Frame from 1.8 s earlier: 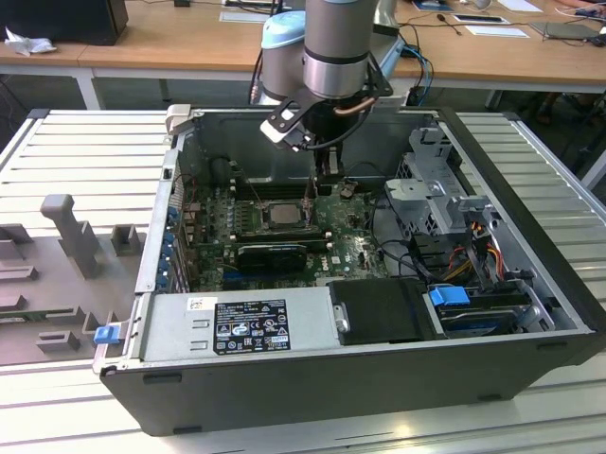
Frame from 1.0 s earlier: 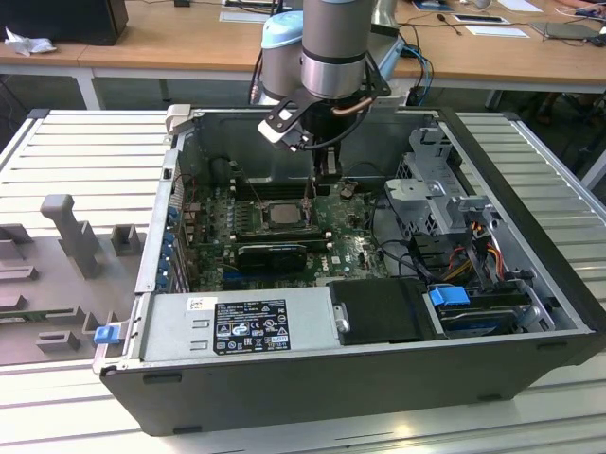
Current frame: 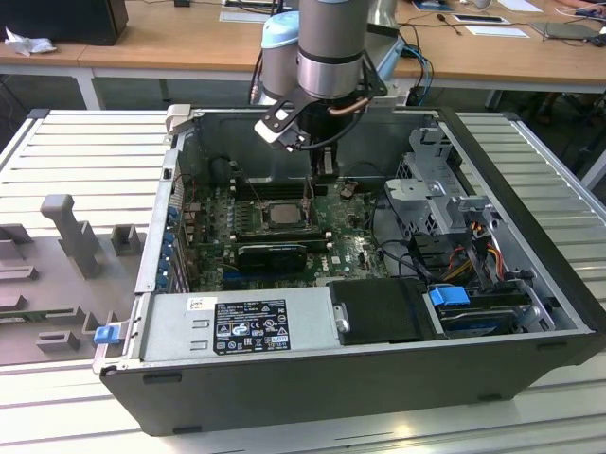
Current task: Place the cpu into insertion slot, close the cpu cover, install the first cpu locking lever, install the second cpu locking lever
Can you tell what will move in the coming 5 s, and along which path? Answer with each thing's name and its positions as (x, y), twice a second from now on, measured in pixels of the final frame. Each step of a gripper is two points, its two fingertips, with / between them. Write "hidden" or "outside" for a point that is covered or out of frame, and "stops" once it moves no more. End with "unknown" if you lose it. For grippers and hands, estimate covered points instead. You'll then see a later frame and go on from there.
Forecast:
metal CPU socket cover: (306, 198) (301, 201) (297, 205) (292, 209) (288, 212) stops
gripper: (321, 204)/(321, 204) (320, 205)/(320, 204) (319, 205)/(319, 204) (317, 205)/(317, 204) (315, 205)/(315, 204) (314, 205)/(314, 205) (313, 205)/(313, 205) (308, 205)/(308, 205) (298, 209)/(298, 209) (287, 212)/(287, 212) (285, 210)/(285, 210)

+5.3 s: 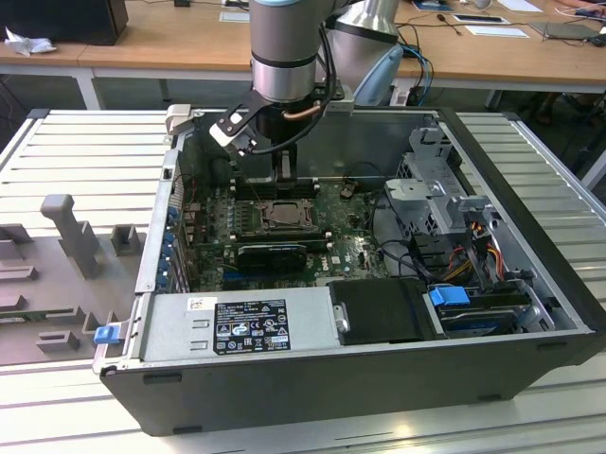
gripper: (285, 209)/(285, 208) (285, 207)/(285, 207) (285, 204)/(285, 203) (285, 201)/(285, 201) (285, 196)/(285, 196) stops

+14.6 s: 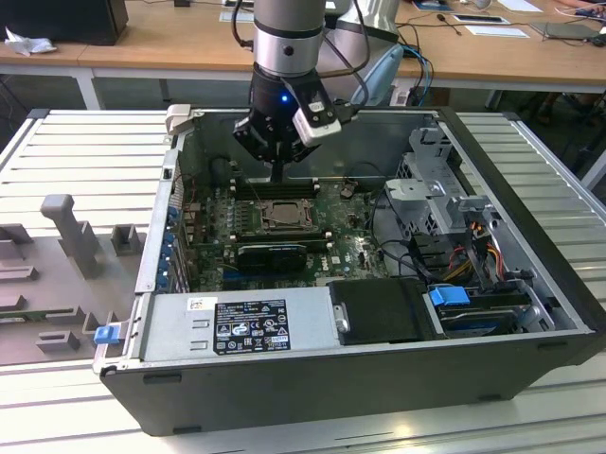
metal CPU locking lever: (252, 188) (252, 188) (252, 188) (252, 188) (252, 188) (252, 188) (252, 188) (252, 188) (253, 188) (259, 187) (268, 188)
gripper: (278, 192)/(277, 192) (277, 193)/(277, 193) (264, 193)/(263, 193) (256, 194)/(256, 194) (243, 194)/(242, 194) (233, 196)/(233, 196) (233, 199)/(233, 199) (233, 195)/(233, 195) (237, 191)/(237, 191) (250, 189)/(249, 189) (263, 189)/(263, 189)

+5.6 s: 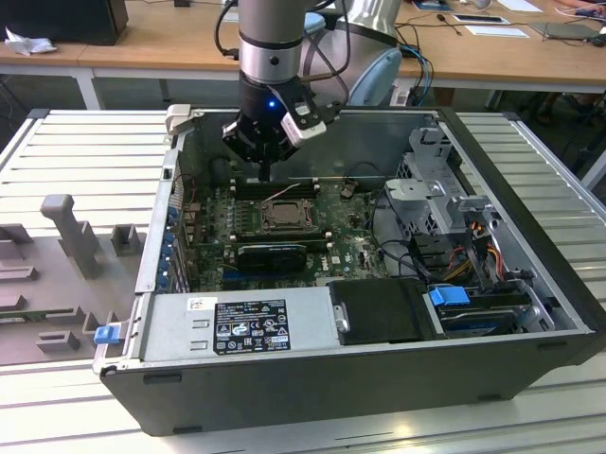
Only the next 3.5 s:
gripper: (264, 190)/(264, 190) (264, 189)/(264, 189) (265, 193)/(265, 193) (265, 196)/(265, 196) (272, 197)/(272, 197) (281, 197)/(280, 197) (283, 196)/(283, 196) (287, 196)/(286, 196)

